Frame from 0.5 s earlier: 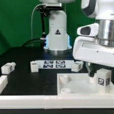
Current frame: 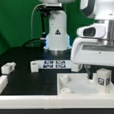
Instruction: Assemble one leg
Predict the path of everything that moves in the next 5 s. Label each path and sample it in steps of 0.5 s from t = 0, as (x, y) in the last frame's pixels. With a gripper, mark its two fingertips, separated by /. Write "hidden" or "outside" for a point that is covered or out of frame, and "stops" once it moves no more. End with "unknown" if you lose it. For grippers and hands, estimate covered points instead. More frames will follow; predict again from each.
gripper: (93, 79)/outside (95, 81)/outside (98, 81)/(110, 79) (100, 81)/(108, 80) (101, 80)/(112, 82) (98, 80)/(107, 83) (96, 79)/(112, 84) (93, 78)/outside (94, 80)/outside (97, 80)/(111, 78) (100, 80)/(108, 79)

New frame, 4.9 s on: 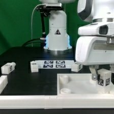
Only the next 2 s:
white table leg with tags: (104, 81) (104, 81) (104, 81) (98, 80) (89, 80)
white square tabletop: (86, 86) (86, 85) (86, 85) (81, 84) (73, 84)
gripper: (98, 80)/(109, 79) (100, 80)/(107, 79) (100, 79)/(111, 79) (93, 78)/(103, 80) (83, 76)/(94, 80)

